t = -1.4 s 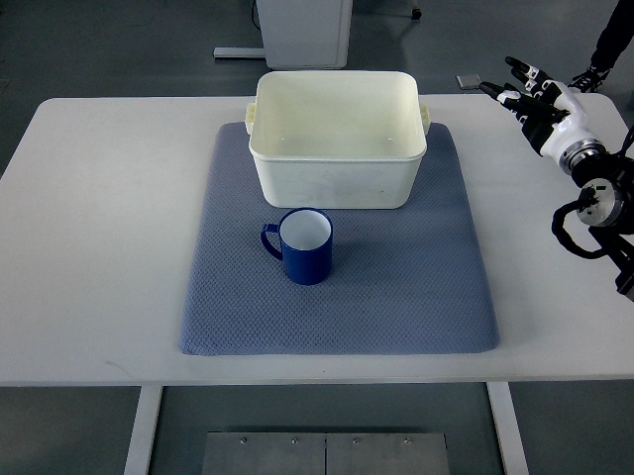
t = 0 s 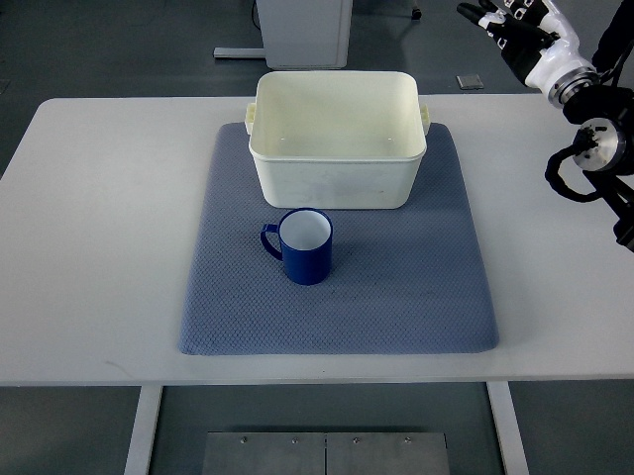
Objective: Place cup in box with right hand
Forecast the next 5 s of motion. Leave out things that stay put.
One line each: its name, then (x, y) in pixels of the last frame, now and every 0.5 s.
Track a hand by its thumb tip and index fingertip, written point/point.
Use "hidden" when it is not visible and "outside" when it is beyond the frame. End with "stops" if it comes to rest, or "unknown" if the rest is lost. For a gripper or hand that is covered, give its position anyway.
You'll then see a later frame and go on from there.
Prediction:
right robot hand: (459, 8)/(480, 0) (432, 11)/(449, 0) (405, 14)/(418, 0) (364, 88)/(359, 28) (335, 175)/(314, 71) (323, 226)/(301, 130) (311, 259)/(295, 169) (302, 265)/(296, 183) (296, 267)/(299, 191) (298, 269)/(304, 199) (295, 260)/(303, 209)

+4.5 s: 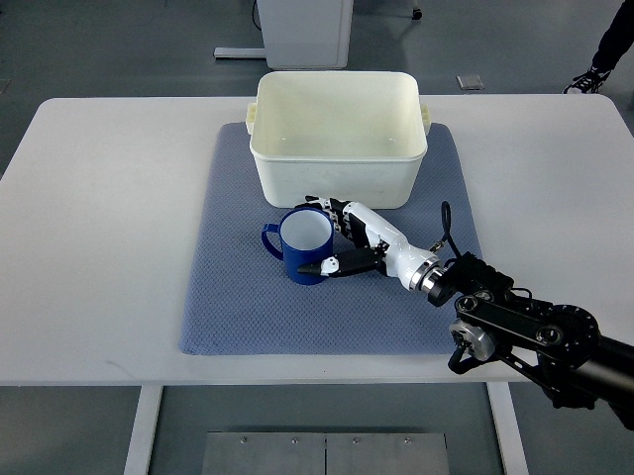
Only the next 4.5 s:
blue mug: (303, 245) (300, 246) (345, 208) (387, 101) (361, 51) (326, 77) (315, 103) (319, 122) (322, 140) (323, 143)
right robot hand: (298, 269)/(304, 198) (294, 261)/(302, 209) (342, 228)/(351, 168) (383, 122)/(395, 51) (352, 67)/(368, 5) (316, 89)/(332, 33) (310, 96)/(326, 40) (322, 84)/(338, 25) (335, 72)/(351, 10) (407, 54)/(428, 0)

